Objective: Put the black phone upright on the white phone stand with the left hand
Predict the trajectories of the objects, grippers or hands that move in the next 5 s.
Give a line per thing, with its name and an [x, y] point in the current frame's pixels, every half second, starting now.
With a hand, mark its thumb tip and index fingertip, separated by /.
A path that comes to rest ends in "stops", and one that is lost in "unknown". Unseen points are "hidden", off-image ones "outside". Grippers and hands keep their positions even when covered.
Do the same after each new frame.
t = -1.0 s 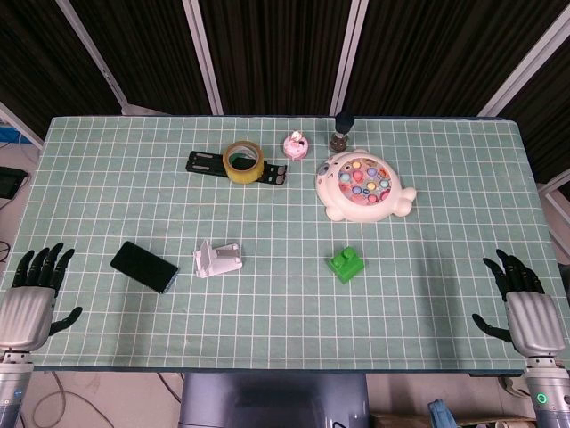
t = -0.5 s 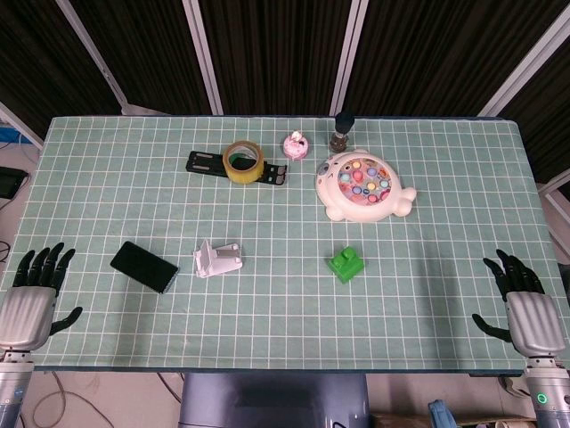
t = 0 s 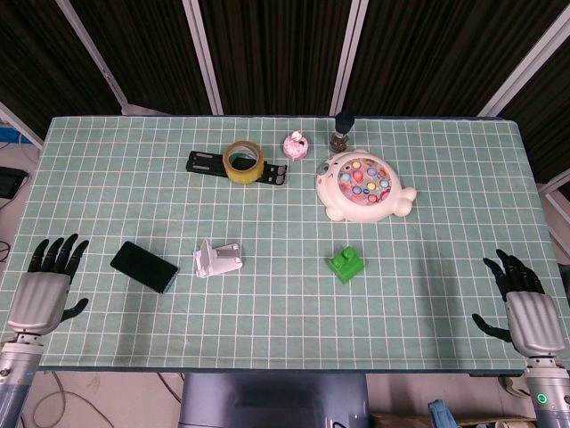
black phone: [144, 267] [144, 267] [144, 267] [144, 267] [144, 267] [144, 267] [144, 267] [144, 267] [145, 265] [147, 254] [154, 247]
left robot hand: [86, 300]/[87, 242] [104, 286]/[118, 243] [123, 284]/[138, 243] [130, 284]/[147, 244] [135, 284]/[151, 247] [136, 284]/[153, 247] [137, 284]/[154, 249] [137, 284]/[153, 250] [139, 282]/[153, 247] [146, 271]/[154, 235] [162, 265]/[160, 227]

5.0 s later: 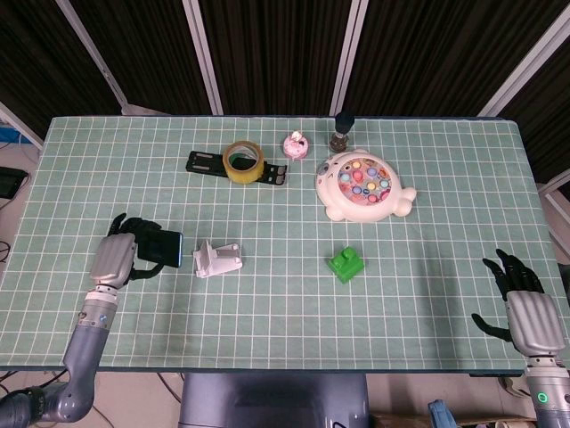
black phone: [154, 247] [184, 253] [194, 253] [194, 250] [199, 248] stops
left robot hand: [162, 265]/[160, 227] [190, 270]/[186, 235] [198, 271]/[194, 237] [200, 270]/[194, 238] [204, 267]/[199, 236] [206, 266]/[202, 236] [207, 268]/[203, 237] [207, 270]/[203, 238] [206, 270]/[199, 233] [198, 271]/[186, 224] [166, 278]/[155, 224]

